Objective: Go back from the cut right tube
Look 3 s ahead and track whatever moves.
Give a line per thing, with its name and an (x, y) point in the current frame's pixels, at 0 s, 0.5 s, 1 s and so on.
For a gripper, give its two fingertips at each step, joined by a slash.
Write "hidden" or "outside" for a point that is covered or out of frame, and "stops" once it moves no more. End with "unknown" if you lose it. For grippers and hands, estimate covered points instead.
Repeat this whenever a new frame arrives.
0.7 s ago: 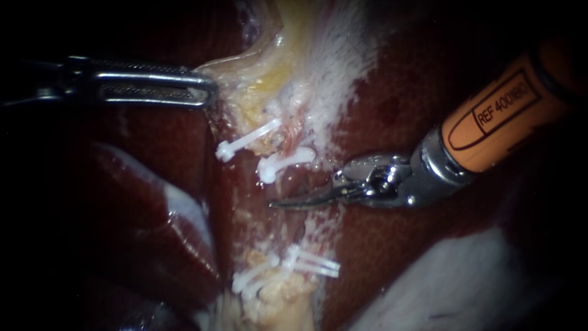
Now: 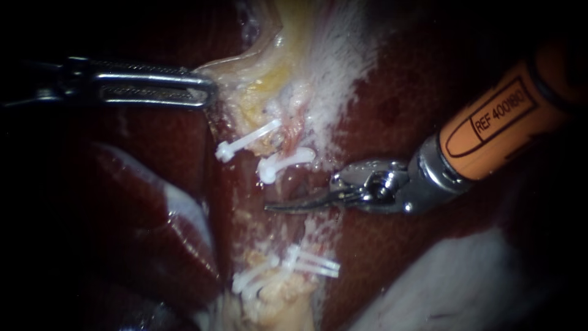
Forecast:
gallbladder with clipped tube ends: (266, 85) (266, 85) (264, 86) (263, 87) (265, 88) (271, 90) (282, 95)
left gripper: (214, 84)/(210, 102) (214, 85)/(210, 102) (212, 86)/(208, 103) (210, 87)/(206, 104) (212, 89)/(208, 106) (223, 97)/(218, 114) (249, 122)/(243, 137)
right gripper: (265, 207)/(266, 210) (270, 210)/(269, 219) (298, 194)/(307, 218) (325, 179)/(345, 217) (343, 165)/(367, 211) (353, 155)/(376, 204) (354, 157)/(375, 207)

